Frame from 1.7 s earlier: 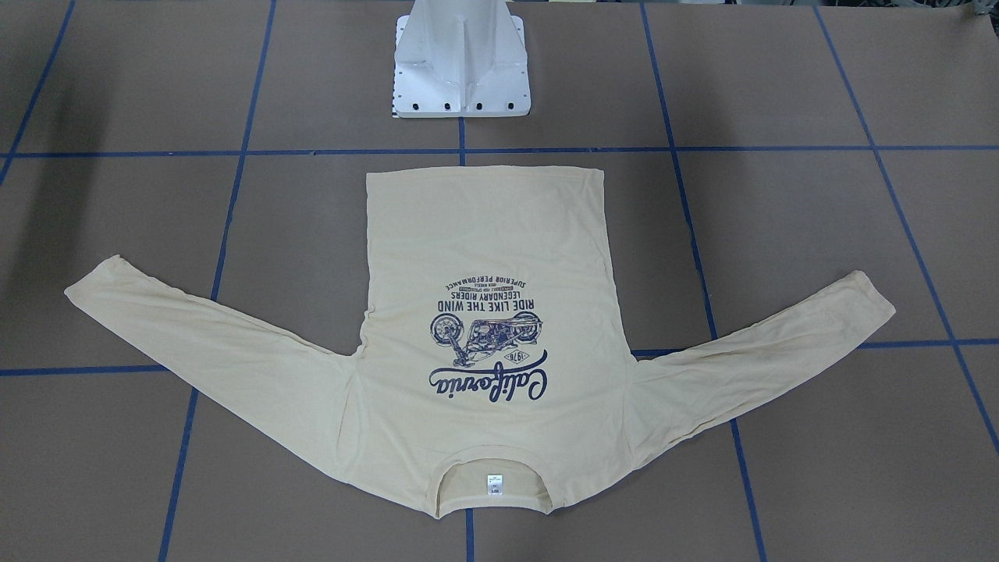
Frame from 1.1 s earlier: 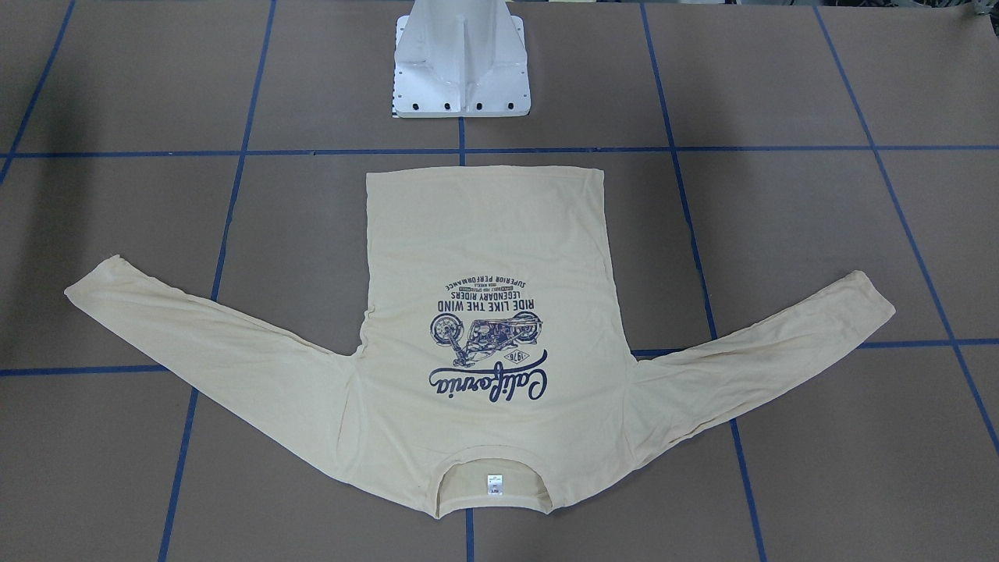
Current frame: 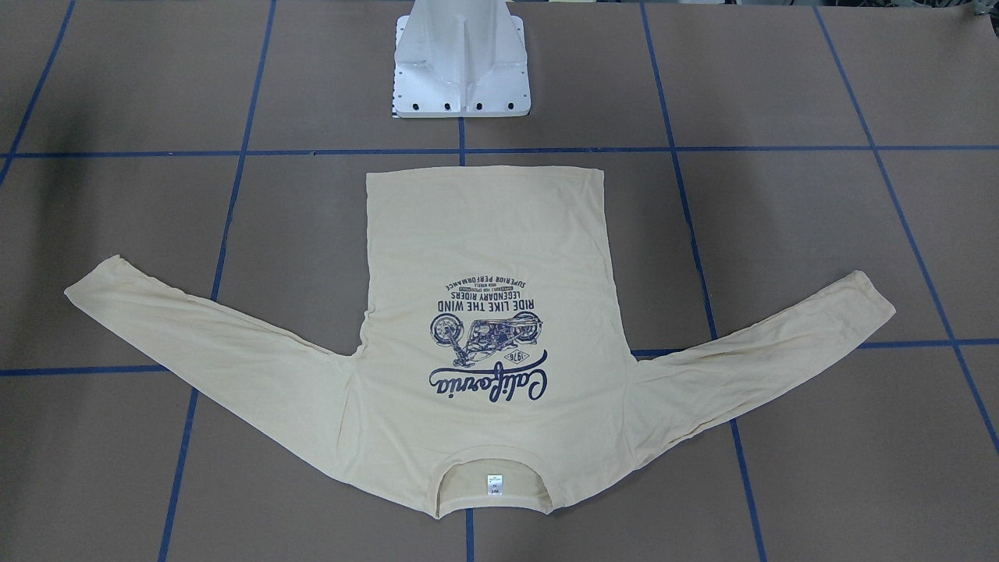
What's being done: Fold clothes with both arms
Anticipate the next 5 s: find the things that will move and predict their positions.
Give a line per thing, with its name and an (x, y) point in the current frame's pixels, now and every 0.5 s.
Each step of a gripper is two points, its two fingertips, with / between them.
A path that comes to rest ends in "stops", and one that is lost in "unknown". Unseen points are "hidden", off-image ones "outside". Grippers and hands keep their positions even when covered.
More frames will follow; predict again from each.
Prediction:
cream long-sleeve printed shirt: (485, 351) (485, 351) (485, 351) (485, 351) (485, 351) (485, 351) (485, 351) (487, 352) (495, 353) (503, 354) (509, 354)
robot's right gripper: outside (40, 237)/outside (74, 268)/(20, 276) (91, 289)/(49, 295) (98, 295)/(60, 300) (93, 297)/(68, 301) (82, 297)/(80, 297) (105, 298)/(103, 298) (192, 332)/(190, 332) (335, 367)/(333, 367) (513, 395)/(511, 395)

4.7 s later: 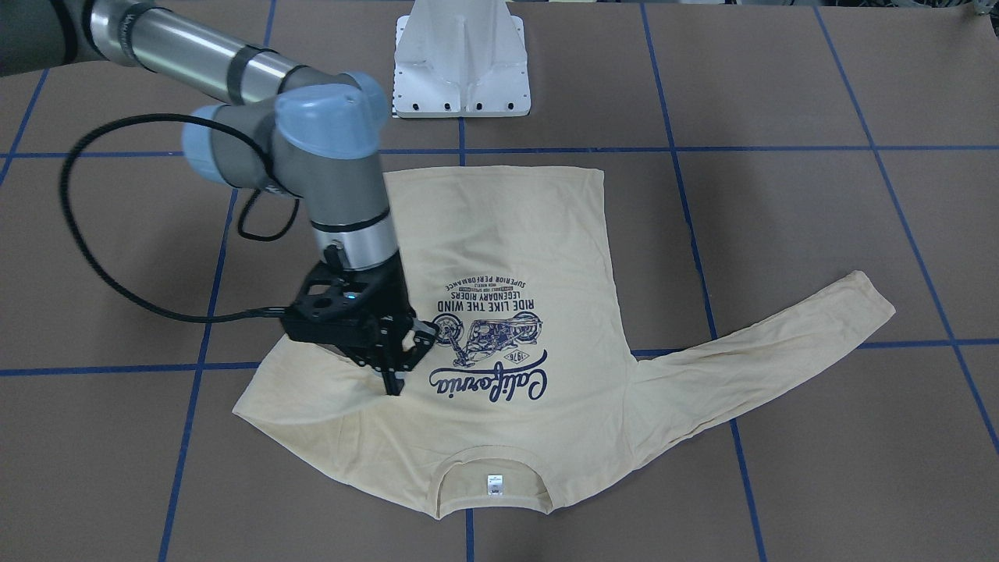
robot's left gripper: outside outside outside outside outside outside (990, 272)/(920, 251) (925, 288)/(862, 277) (926, 303)/(873, 297) (919, 303)/(875, 297) (885, 298)/(845, 290)
robot's right gripper: (396, 389)/(394, 389) (563, 384)/(560, 384) (657, 347)/(655, 347) (698, 330)/(663, 329) (700, 321)/(621, 310) (519, 327)/(441, 312) (240, 257)/(154, 256) (24, 233)/outside outside stops

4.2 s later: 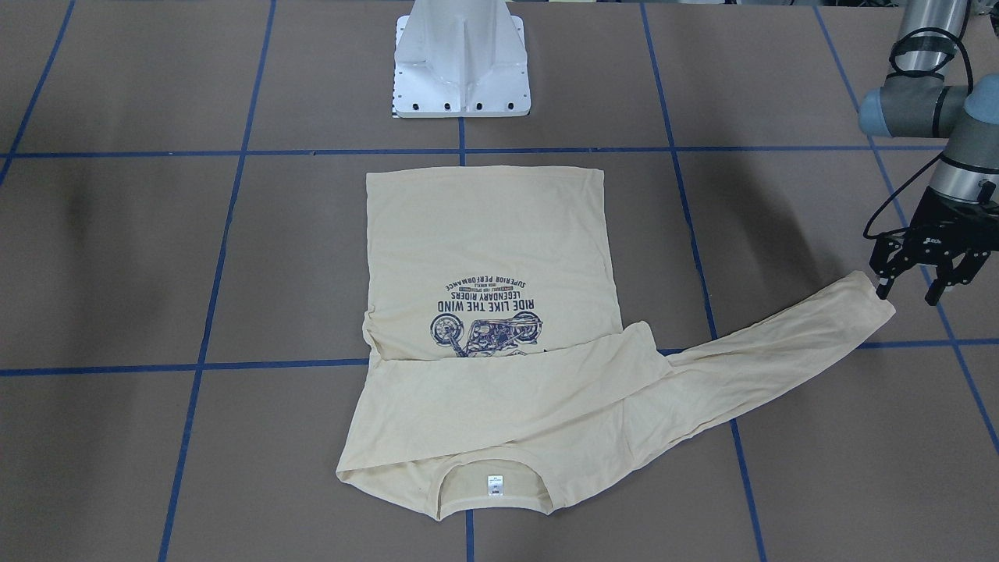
cream long-sleeve printed shirt: (521, 351) (521, 351) (521, 351) (521, 351) (521, 351) (521, 351) (518, 352) (515, 352) (511, 353) (502, 350) (498, 349)
robot's left gripper: (927, 304)/(879, 298) (905, 301)/(862, 294) (873, 294)/(837, 287) (871, 286)/(846, 281) (869, 286)/(847, 281) (856, 284)/(855, 284) (846, 287)/(846, 286) (799, 303)/(798, 303) (694, 322)/(693, 322) (563, 318)/(562, 318) (398, 341)/(397, 341)

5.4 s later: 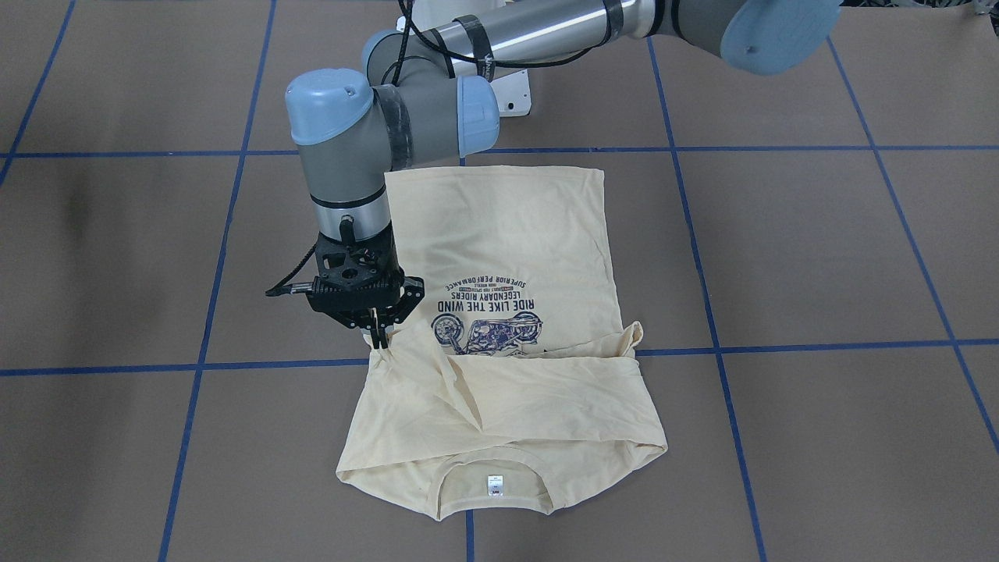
robot's left gripper: (383, 345)/(381, 345) (374, 338)/(335, 342) (412, 303)/(342, 298) (558, 237)/(492, 221) (655, 200)/(592, 185) (682, 200)/(627, 187) (646, 197)/(600, 192) (622, 191)/(587, 187) (609, 188)/(580, 184) (604, 184)/(579, 180) (602, 180)/(579, 177)
robot's right gripper: outside outside outside (73, 210)/(0, 223) (227, 177)/(164, 182) (298, 159)/(241, 162) (305, 158)/(250, 158) (307, 157)/(252, 158) stops

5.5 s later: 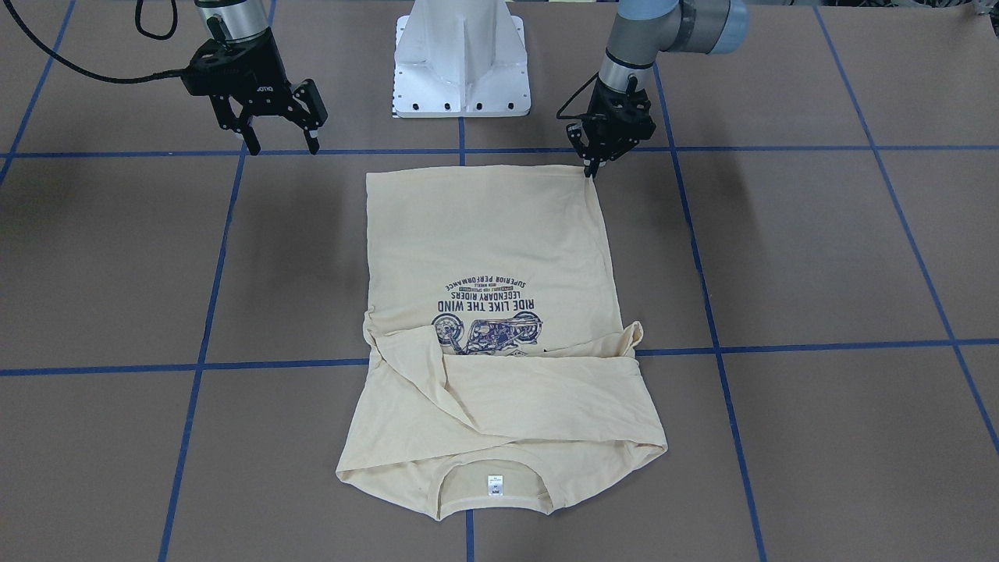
cream long-sleeve printed shirt: (495, 348) (495, 348) (495, 348) (495, 348) (495, 348) (495, 348) (495, 348) (495, 348) (495, 336) (495, 302) (489, 261)
robot's left gripper: (591, 177)/(585, 176) (585, 169)/(584, 169) (584, 164)/(583, 164) (583, 163)/(582, 163) (583, 163)/(582, 163) (583, 163)/(582, 162) (583, 162)/(582, 162) (582, 162)/(581, 161) (580, 158)/(579, 158) (575, 117)/(574, 117) (574, 60)/(573, 60)
robot's right gripper: (314, 153)/(260, 155) (334, 153)/(281, 155) (376, 165)/(330, 165) (375, 171)/(345, 171) (378, 176)/(357, 175) (378, 177)/(361, 177) (374, 180)/(365, 180) (372, 182)/(365, 182) (370, 182)/(369, 182) (375, 155)/(374, 155) (360, 47)/(360, 47)

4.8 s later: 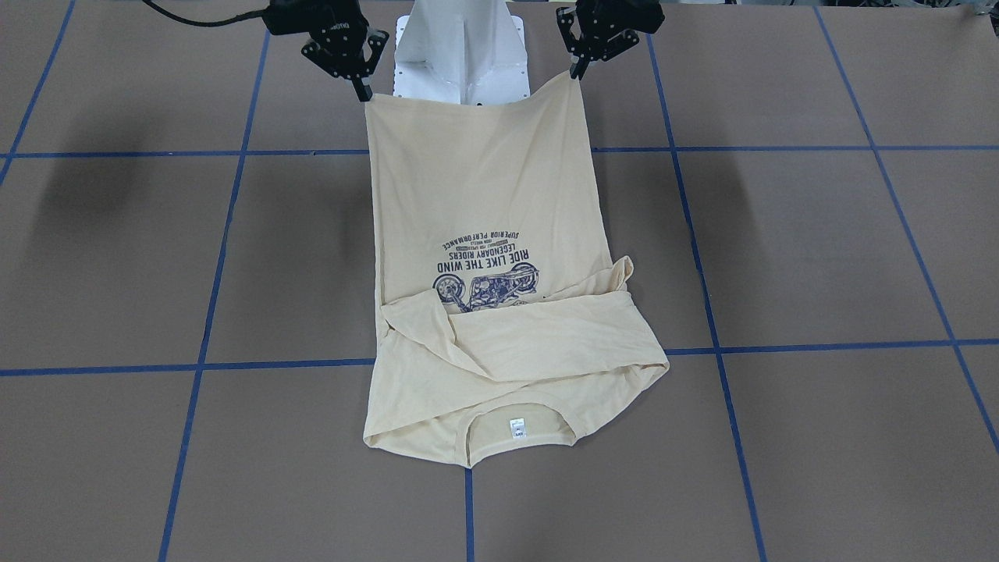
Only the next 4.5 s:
cream long-sleeve printed shirt: (495, 281) (481, 229) (472, 203) (473, 234) (474, 264) (477, 272) stops
robot's left gripper: (575, 80)/(574, 79) (573, 36)/(572, 36) (572, 63)/(571, 63) (577, 129)/(576, 129) (590, 179)/(588, 179) (598, 252)/(596, 252) (622, 303)/(620, 303) (624, 311)/(605, 310) (652, 271)/(597, 260) (635, 233)/(583, 225)
robot's right gripper: (368, 101)/(368, 101) outside (356, 48)/(355, 48) (361, 126)/(360, 126) (351, 204)/(351, 204) (351, 278)/(350, 278) (353, 326)/(353, 326) (358, 340)/(335, 337) (350, 319)/(291, 317) (338, 311)/(276, 309)

